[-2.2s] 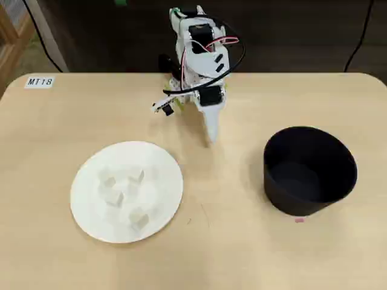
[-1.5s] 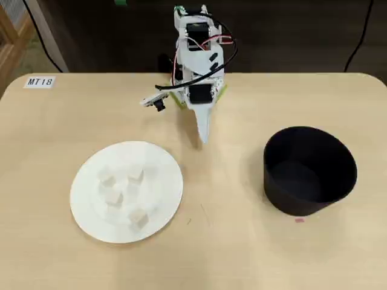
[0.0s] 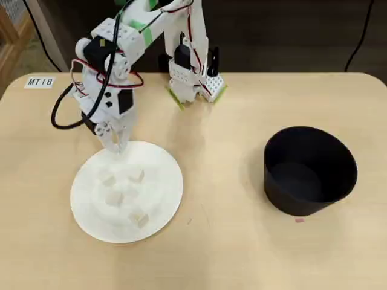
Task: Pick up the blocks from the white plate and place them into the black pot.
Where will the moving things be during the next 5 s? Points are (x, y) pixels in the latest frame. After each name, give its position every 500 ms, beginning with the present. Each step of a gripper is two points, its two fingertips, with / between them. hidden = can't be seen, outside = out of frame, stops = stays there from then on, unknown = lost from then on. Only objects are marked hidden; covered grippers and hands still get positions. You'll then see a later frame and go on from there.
white cube: (107, 178) (107, 178) (107, 178) (107, 178) (107, 178) hidden (310, 155) (310, 167) (309, 186) (309, 198) (309, 198)
gripper: (117, 151)/(117, 151) (114, 160)/(90, 172) (114, 167)/(88, 184) (114, 173)/(105, 179) (94, 173)/(85, 178) (239, 160)/(243, 162) (303, 160)/(312, 161) (310, 156)/(319, 156) (294, 158)/(301, 158) (193, 177)/(193, 177) (139, 174)/(139, 174)

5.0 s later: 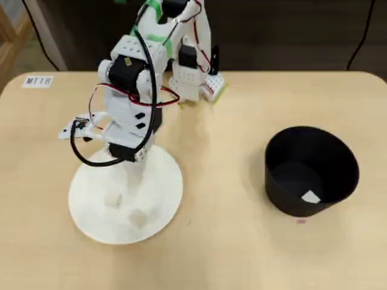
white cube: (138, 218) (138, 218) (138, 218) (138, 218) (138, 215) (129, 206) (119, 196) (258, 158) (269, 161) (281, 164) (290, 166)
gripper: (139, 174)/(139, 174) (142, 184)/(142, 184) (139, 196)/(121, 215) (142, 198)/(122, 221) (151, 203)/(137, 222) (144, 204)/(138, 212) (123, 195)/(115, 202) (259, 160)/(264, 161) (320, 151)/(331, 150) (312, 150)/(357, 144) (266, 159)/(266, 159)

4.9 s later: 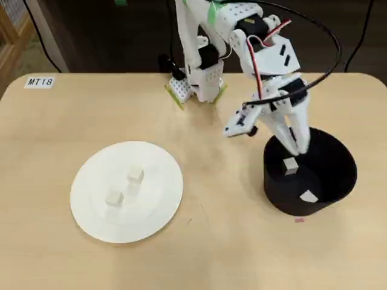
white cube: (114, 198) (114, 198) (114, 198) (113, 197) (109, 192) (105, 187) (186, 172) (298, 154) (319, 153) (310, 165) (300, 178)
gripper: (294, 155)/(298, 155) (145, 165)/(145, 165) (118, 183)/(118, 183) (117, 185)/(105, 215) (121, 185)/(106, 218) (120, 186)/(116, 195) (188, 161)/(190, 167) (301, 159)/(309, 160) (316, 153)/(342, 154) (287, 154)/(293, 155) (165, 154)/(165, 154)

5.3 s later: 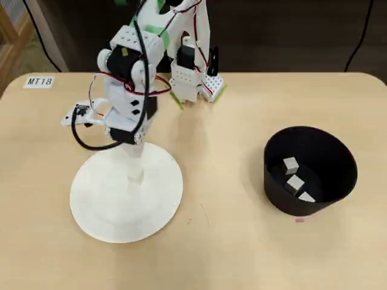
white cube: (294, 185) (294, 185) (294, 185) (294, 185) (294, 185) (294, 185) (294, 185) (294, 185) (294, 185) (287, 190) (287, 190)
white cube: (135, 175) (135, 175) (135, 175) (135, 175) (135, 176) (126, 178) (187, 171) (264, 154) (308, 152) (315, 185) (315, 188)
gripper: (140, 156)/(140, 156) (135, 152)/(124, 181) (144, 155)/(133, 189) (145, 163)/(133, 193) (142, 163)/(130, 188) (139, 166)/(135, 173) (163, 187)/(162, 193) (290, 147)/(298, 146) (306, 145)/(317, 144) (293, 148)/(313, 146) (187, 128)/(187, 128)

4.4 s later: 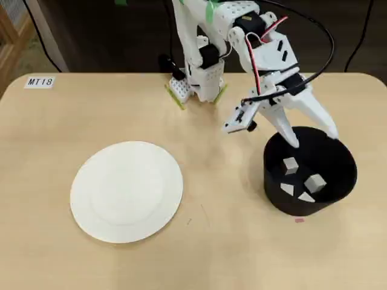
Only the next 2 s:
gripper: (298, 146)/(334, 142) (192, 133)/(192, 133) (192, 129)/(192, 129) (197, 138)/(197, 138) (195, 141)/(195, 142)

